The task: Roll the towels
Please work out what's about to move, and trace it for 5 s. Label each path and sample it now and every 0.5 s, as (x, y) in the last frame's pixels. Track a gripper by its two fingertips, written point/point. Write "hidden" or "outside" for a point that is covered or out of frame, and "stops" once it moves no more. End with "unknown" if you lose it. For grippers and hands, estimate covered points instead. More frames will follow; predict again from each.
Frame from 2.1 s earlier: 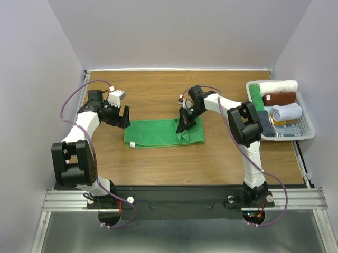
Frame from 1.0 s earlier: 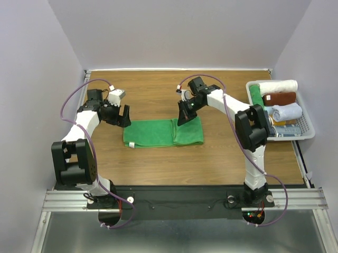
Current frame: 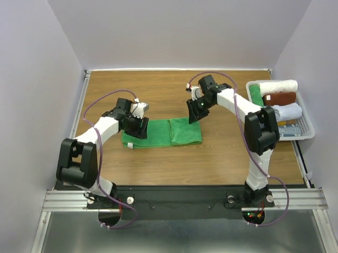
green towel with white tag: (162, 132) (164, 129) (165, 127) (165, 125) (165, 124) (164, 122) (164, 122) (164, 122) (164, 122) (166, 124) (170, 128)
robot's left gripper: (138, 134)/(147, 137) (146, 129)/(146, 129) (152, 100)/(159, 103) (148, 102)/(159, 107) (156, 109)/(166, 112) (158, 103)/(169, 107) (138, 82)/(150, 97) (153, 147)/(152, 156) (158, 149)/(156, 155) (158, 154)/(158, 154) (167, 160)/(167, 160)
robot's right gripper: (189, 123)/(193, 122) (191, 134)/(193, 133) (172, 151)/(176, 150) (178, 138)/(182, 136) (177, 145)/(181, 144) (175, 146)/(178, 146) (171, 132)/(176, 130) (169, 136)/(173, 136) (170, 137)/(173, 137) (173, 141)/(175, 140) (176, 145)/(180, 144)

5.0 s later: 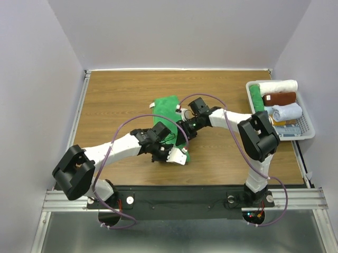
green towel with white tag: (171, 129) (171, 126) (168, 122) (168, 122) (168, 121) (168, 120) (168, 120) (167, 120) (167, 120) (167, 120) (168, 122)
robot's left gripper: (167, 160)/(167, 160) (167, 145)/(167, 145) (165, 134)/(165, 134) (165, 133)/(165, 133) (165, 131)/(165, 131) (160, 126)/(161, 132) (159, 120)/(159, 128) (163, 138)/(162, 150) (162, 135)/(162, 147) (164, 131)/(163, 143) (164, 136)/(163, 140)
robot's right gripper: (176, 145)/(180, 143) (183, 125)/(187, 124) (184, 126)/(189, 125) (180, 129)/(186, 127) (180, 134)/(182, 133) (180, 135)/(181, 134) (179, 132)/(180, 131) stops

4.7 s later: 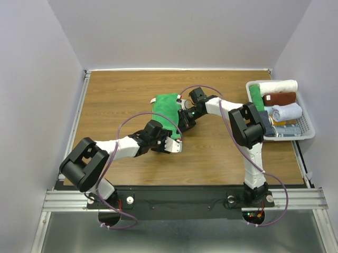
green towel with white tag: (167, 120) (169, 124) (170, 128) (171, 129) (169, 132) (167, 133) stops
robot's left gripper: (164, 132)/(163, 143) (165, 139)/(165, 141) (169, 149)/(168, 151) (170, 150)/(170, 151) (168, 153)/(169, 153) (166, 153)/(166, 154) (156, 143)/(157, 145) (139, 125)/(143, 137) (158, 141)/(157, 158) (161, 142)/(159, 155) (162, 148)/(161, 153)
robot's right gripper: (177, 133)/(178, 133) (177, 133)/(180, 132) (197, 116)/(206, 112) (193, 138)/(198, 127) (173, 151)/(176, 138) (171, 152)/(171, 152) (169, 154)/(169, 153) (170, 152)/(170, 152) (168, 151)/(168, 151) (168, 150)/(168, 151) (168, 147)/(170, 148)

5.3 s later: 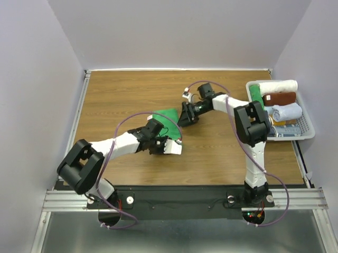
green towel with white tag: (166, 131) (166, 130) (165, 130) (164, 130) (164, 131) (165, 136) stops
robot's left gripper: (163, 147)/(163, 151) (164, 146)/(164, 149) (164, 145)/(164, 147) (164, 144)/(164, 146) (157, 140)/(158, 146) (131, 121)/(137, 133) (151, 142)/(151, 160) (160, 143)/(158, 158) (160, 147)/(159, 152) (161, 149)/(160, 153) (161, 146)/(160, 150)
robot's right gripper: (176, 127)/(181, 127) (190, 119)/(195, 111) (174, 145)/(176, 130) (171, 149)/(171, 137) (170, 148)/(170, 145) (169, 153)/(169, 151) (168, 154)/(169, 153) (169, 154)/(170, 155) (170, 152)/(171, 153) (174, 135)/(177, 138) (194, 114)/(198, 111)

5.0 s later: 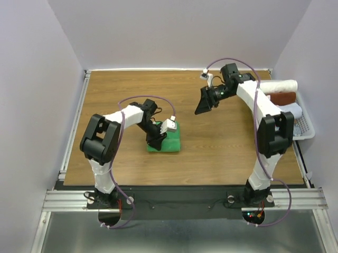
green towel with white tag: (164, 137) (163, 137) (163, 137) (163, 137) (163, 140) (163, 143) (164, 144) (165, 146) stops
robot's left gripper: (161, 146)/(160, 150) (161, 146)/(161, 148) (161, 146)/(161, 147) (161, 146)/(161, 147) (157, 138)/(158, 142) (136, 119)/(139, 126) (149, 133)/(151, 151) (162, 143)/(160, 160) (165, 146)/(163, 154) (166, 149)/(165, 156) (168, 150)/(166, 156)
robot's right gripper: (194, 114)/(198, 111) (176, 147)/(179, 134) (167, 154)/(166, 138) (166, 147)/(166, 141) (166, 150)/(166, 145) (166, 152)/(167, 149) (167, 151)/(167, 151) (168, 153)/(168, 154) (168, 153)/(168, 153) (173, 139)/(177, 141) (193, 113)/(201, 108)

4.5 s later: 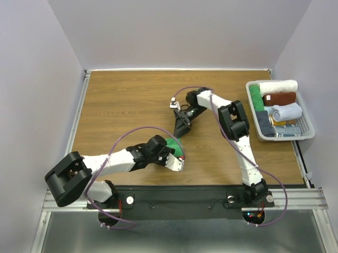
green towel with white tag: (167, 148) (167, 147) (167, 147) (167, 146) (166, 145) (166, 145) (173, 140) (191, 127) (230, 95) (277, 100) (295, 123)
robot's left gripper: (166, 150)/(165, 157) (168, 150)/(166, 156) (167, 146)/(167, 150) (168, 147)/(167, 148) (167, 146)/(167, 148) (167, 146)/(167, 149) (147, 124)/(149, 133) (145, 111)/(150, 123) (149, 111)/(155, 123) (154, 112)/(158, 124) (155, 112)/(160, 125)
robot's right gripper: (175, 136)/(178, 138) (194, 113)/(202, 107) (204, 126)/(212, 114) (175, 145)/(178, 128) (171, 157)/(170, 141) (169, 149)/(169, 143) (173, 144)/(174, 139) (187, 131)/(190, 130) (231, 96)/(235, 98) (285, 99)/(289, 105) (298, 124)/(300, 131)

